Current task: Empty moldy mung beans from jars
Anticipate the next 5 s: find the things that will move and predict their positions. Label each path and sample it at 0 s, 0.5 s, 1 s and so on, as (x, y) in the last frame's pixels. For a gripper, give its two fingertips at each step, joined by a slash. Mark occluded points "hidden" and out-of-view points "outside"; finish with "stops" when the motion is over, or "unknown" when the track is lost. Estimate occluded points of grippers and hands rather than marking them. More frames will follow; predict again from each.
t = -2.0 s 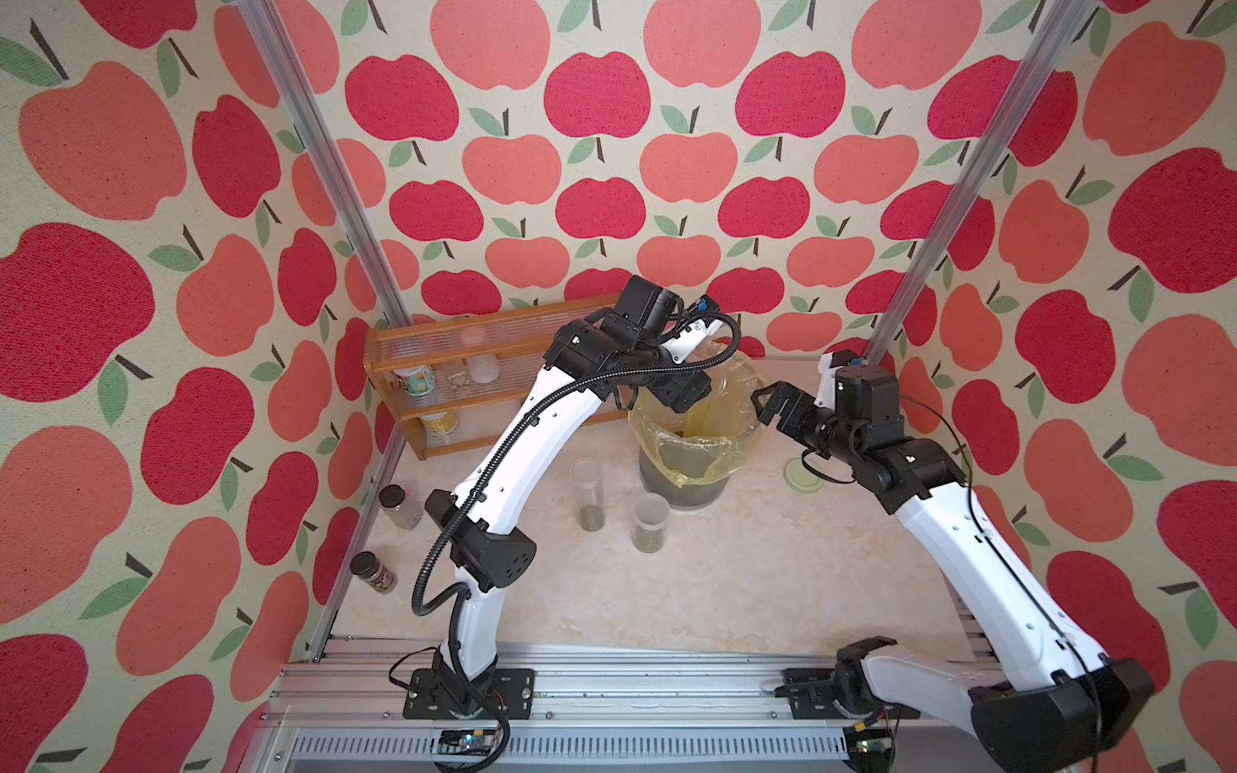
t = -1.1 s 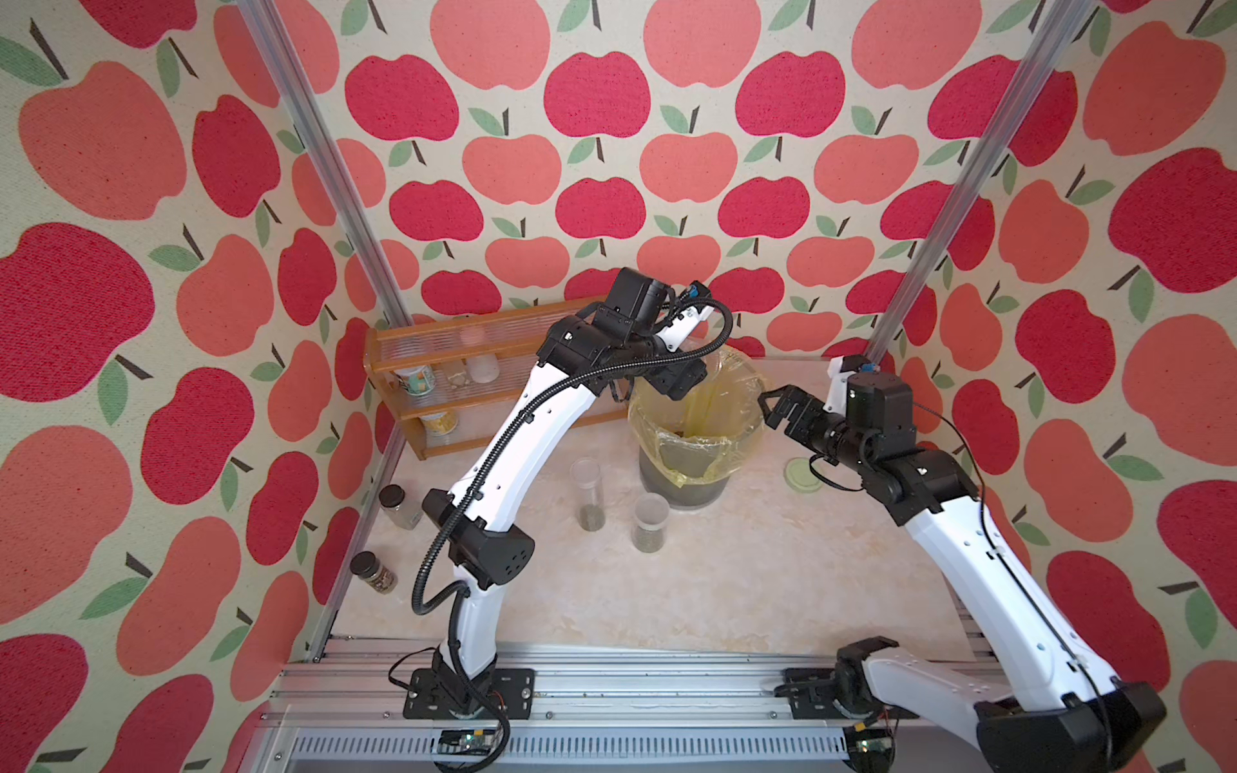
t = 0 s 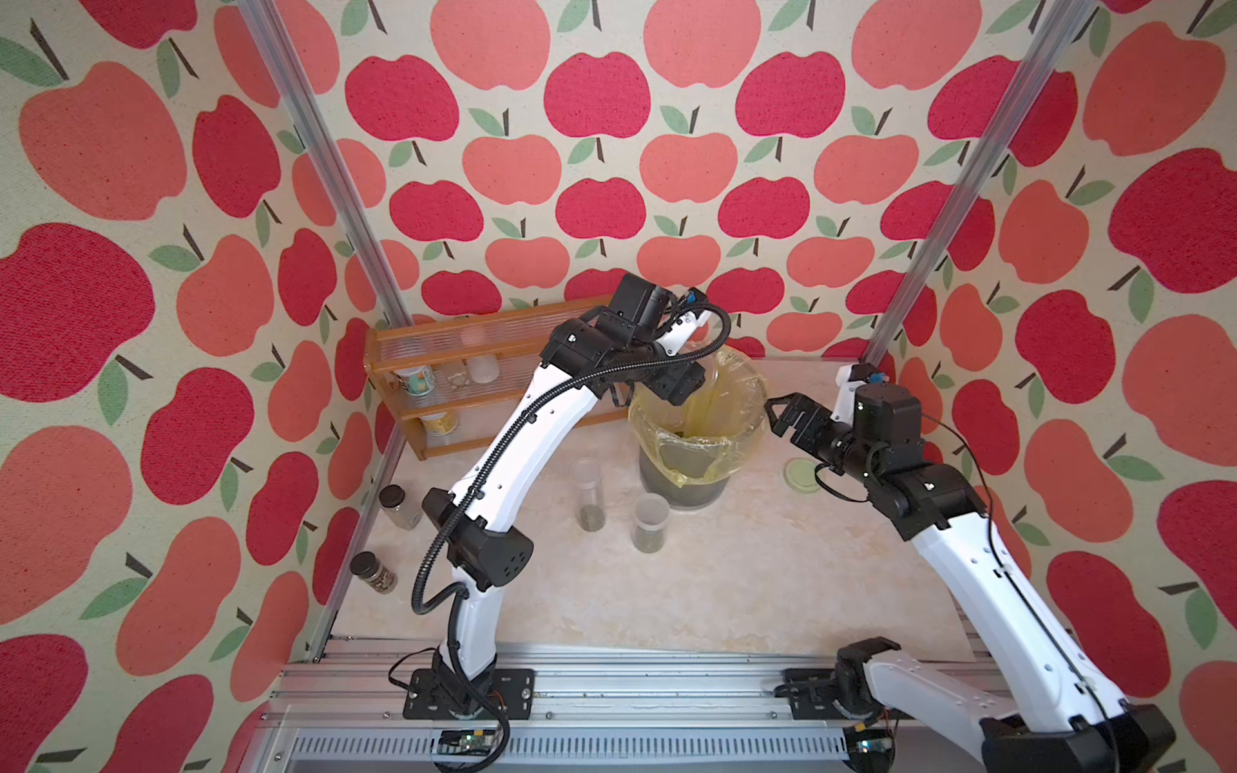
robot's left gripper: (666, 354)/(701, 382) (663, 361)/(697, 388) (656, 360)/(691, 385) (667, 368)/(702, 394) (655, 360)/(690, 384) (650, 326)/(687, 353) (662, 328)/(698, 357) (674, 321)/(707, 355) (686, 325)/(716, 362) stops
robot's right gripper: (768, 403)/(807, 427) (768, 404)/(807, 428) (768, 404)/(807, 428) (767, 404)/(807, 428) (761, 403)/(795, 426) (751, 374)/(770, 395) (729, 348)/(733, 368) (727, 330)/(723, 347) (719, 323)/(713, 339) (717, 316)/(709, 332) (712, 315)/(704, 330)

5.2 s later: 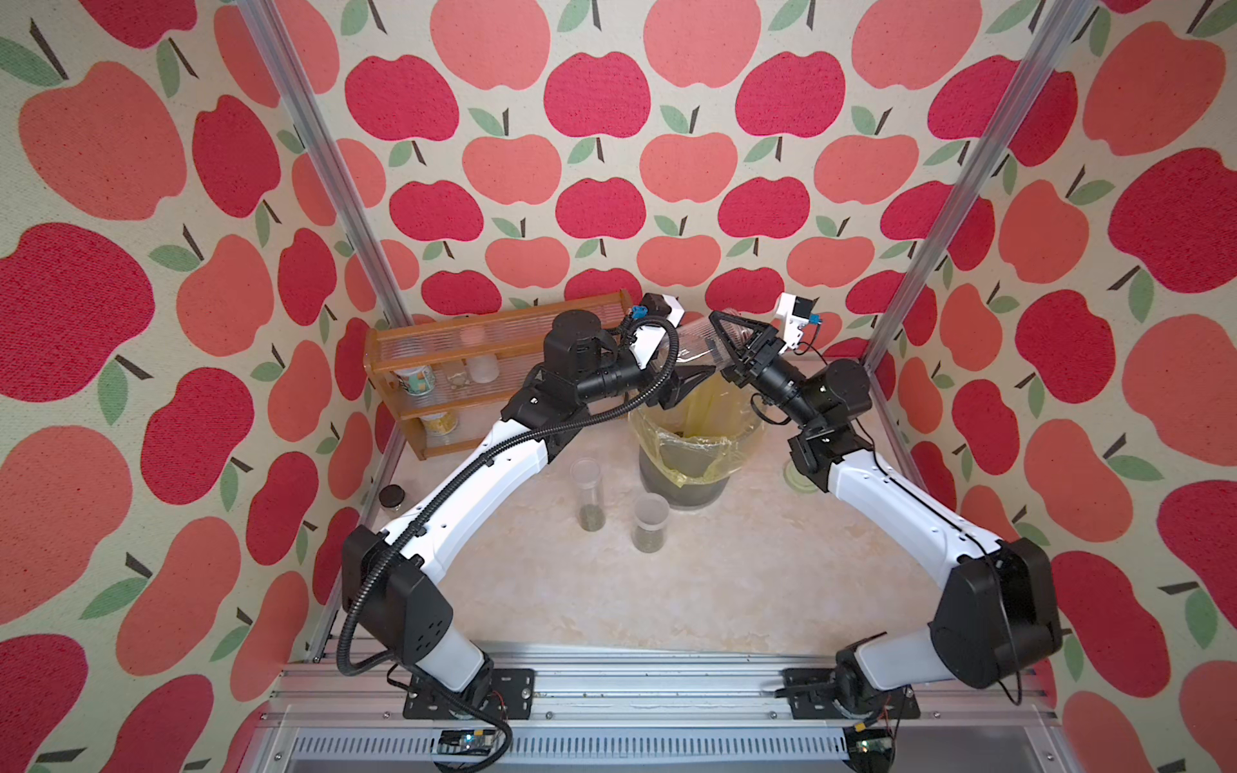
wide clear jar: (703, 342) (703, 342) (705, 344) (715, 353) (757, 366) (798, 384) (816, 411) (807, 434) (788, 441) (779, 434) (779, 433)
robot's left gripper: (686, 330)/(713, 367) (690, 328)/(719, 367) (685, 327)/(720, 367) (630, 307)/(676, 335) (629, 313)/(674, 340) (644, 334)/(688, 386) (623, 348)/(671, 394) (598, 351)/(650, 391) (565, 368)/(619, 398) (558, 377)/(612, 405) (562, 380)/(615, 405)
robot's right gripper: (710, 316)/(703, 332) (713, 314)/(707, 331) (717, 315)/(713, 334) (722, 328)/(734, 340) (750, 342)/(779, 347) (811, 352)/(844, 364) (835, 368)/(872, 385) (817, 404)/(854, 422) (789, 415)/(825, 427) (761, 409)/(799, 412) (760, 411)/(798, 413)

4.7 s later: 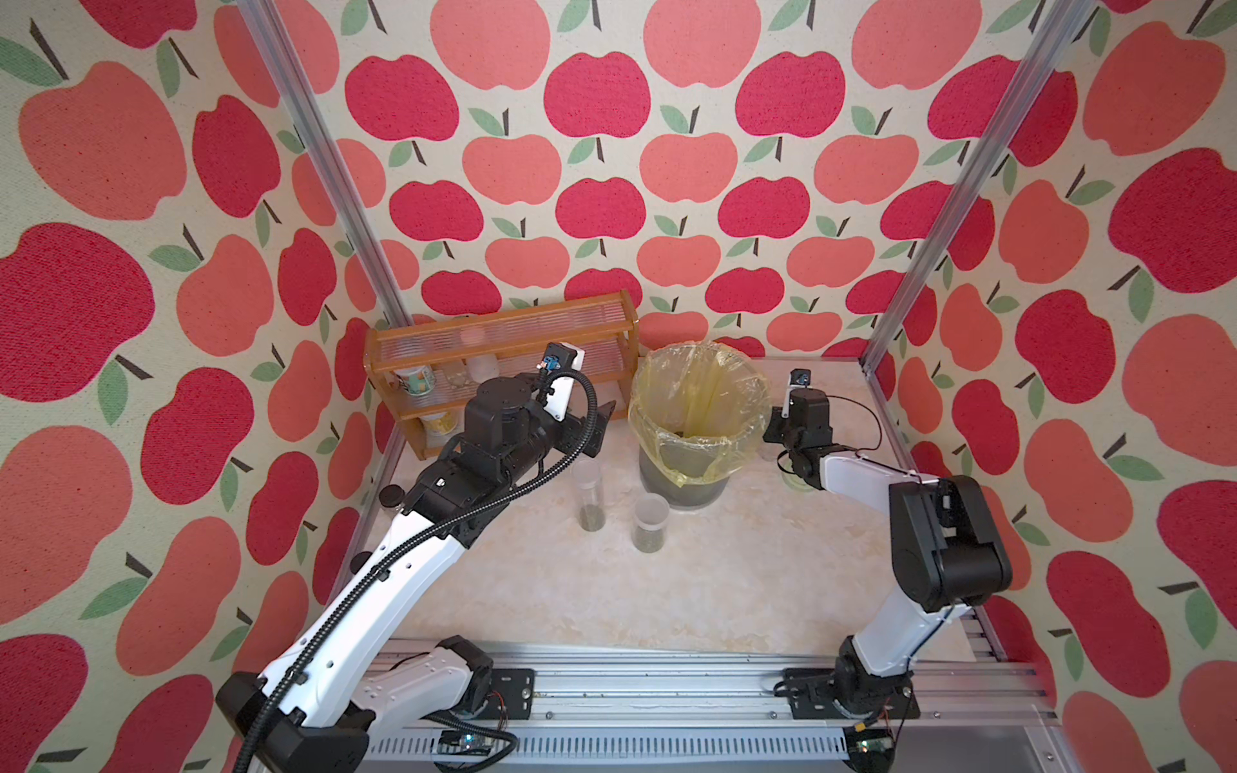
tall slim clear jar: (590, 497) (590, 497) (590, 497) (590, 497) (590, 497) (590, 497) (590, 497) (590, 497) (590, 497) (589, 492) (578, 446)
robot's left gripper: (560, 378)/(613, 404) (562, 383)/(615, 407) (555, 388)/(608, 412) (549, 396)/(602, 414) (556, 416)/(606, 435) (561, 443)/(606, 460) (566, 455)/(611, 471) (565, 462)/(609, 476) (570, 466)/(608, 478) (577, 466)/(602, 474) (553, 417)/(583, 427)
robot's right gripper: (762, 409)/(800, 413) (760, 412)/(798, 415) (754, 408)/(799, 412) (757, 407)/(806, 411) (773, 443)/(823, 451) (777, 464)/(826, 471) (768, 474)/(814, 479) (768, 476)/(814, 480) (767, 476)/(811, 481) (765, 477)/(809, 481) (759, 458)/(798, 452)

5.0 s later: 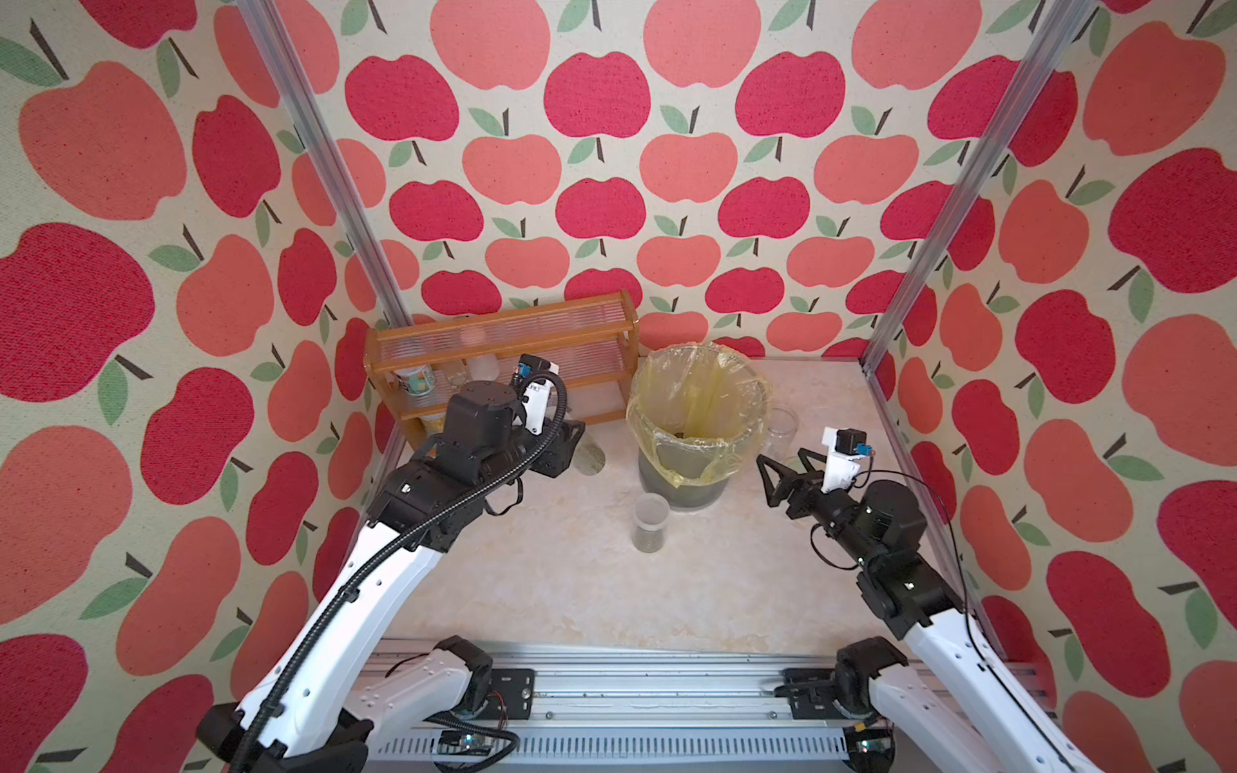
tall slim clear jar: (578, 446) (604, 393) (642, 372) (673, 365) (684, 367) (685, 365) (686, 366) (685, 367) (684, 366) stops
robot's left gripper: (553, 418)/(583, 427) (581, 352)/(612, 361) (623, 315)/(650, 323) (643, 323)/(666, 329) (659, 325)/(682, 331) (659, 326)/(682, 332) (661, 334)/(685, 338) (661, 333)/(685, 337) (661, 329)/(685, 333) (660, 328)/(686, 333) (656, 324)/(697, 333)
robot's right gripper: (759, 458)/(798, 452) (733, 433)/(771, 406) (705, 410)/(743, 370) (685, 394)/(719, 348) (672, 390)/(701, 345) (669, 392)/(691, 356) (671, 388)/(689, 360) (670, 390)/(693, 354) (669, 393)/(689, 361) (670, 391)/(687, 365) (676, 393)/(694, 372)

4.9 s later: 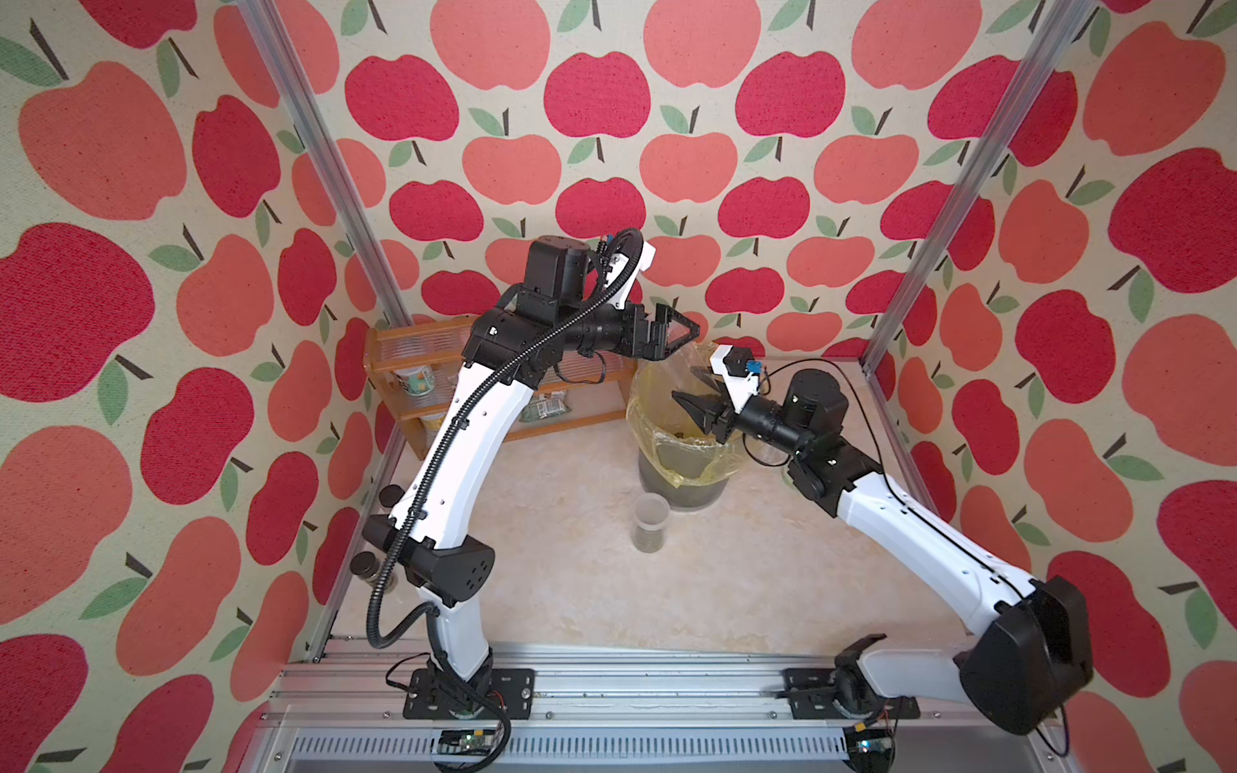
robot's left gripper: (656, 324)/(698, 331) (651, 322)/(688, 335) (657, 298)/(686, 310) (683, 316)/(709, 327) (681, 312)/(711, 324) (674, 304)/(701, 311) (681, 313)/(704, 317) (683, 309)/(705, 313) (676, 305)/(703, 305) (671, 330)/(706, 328) (661, 318)/(705, 318)

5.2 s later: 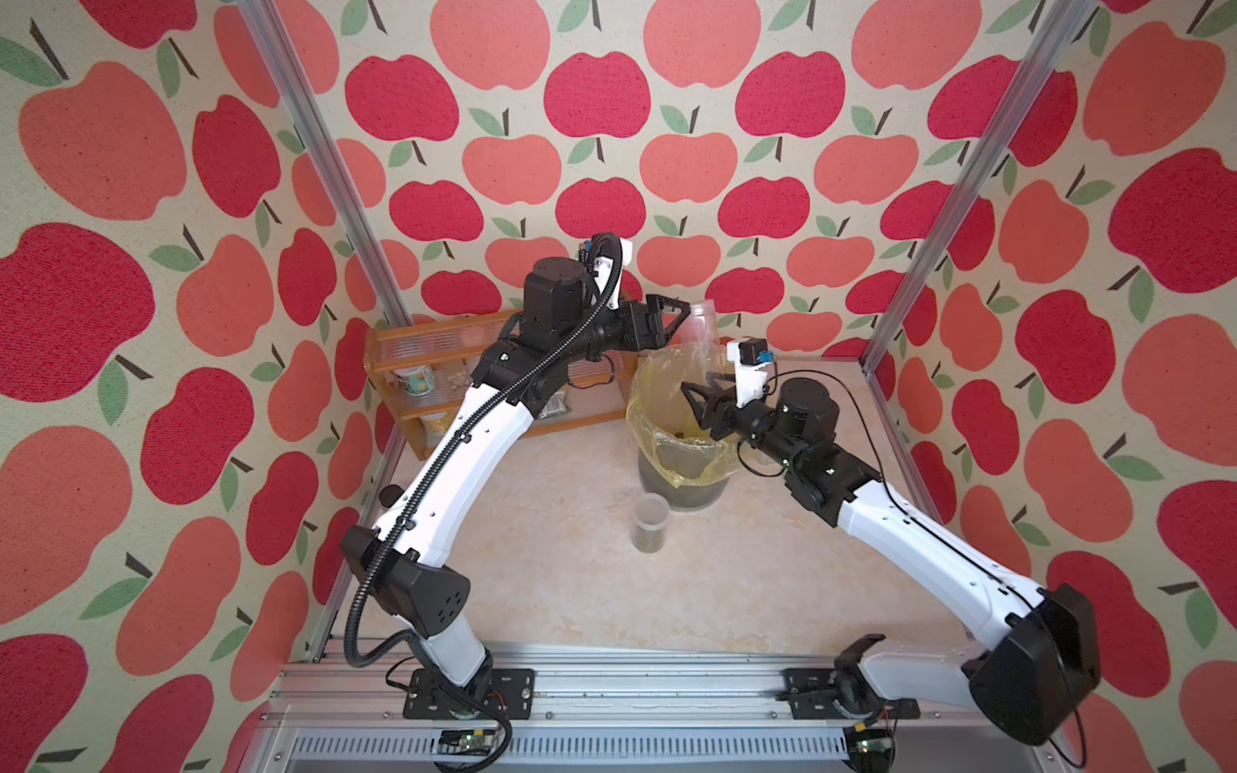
tall slim clear jar: (702, 348) (705, 342) (698, 346) (696, 348) (696, 348) (696, 348) (697, 348) (697, 348) (688, 346) (670, 348) (666, 346)
robot's left gripper: (649, 310)/(688, 309) (654, 303)/(687, 310) (666, 305)/(695, 310) (674, 298)/(701, 302) (686, 305)/(711, 309) (689, 297)/(712, 300) (694, 300)/(714, 302) (692, 303)/(713, 304) (677, 300)/(702, 300) (656, 305)/(683, 303) (651, 304)/(677, 299)

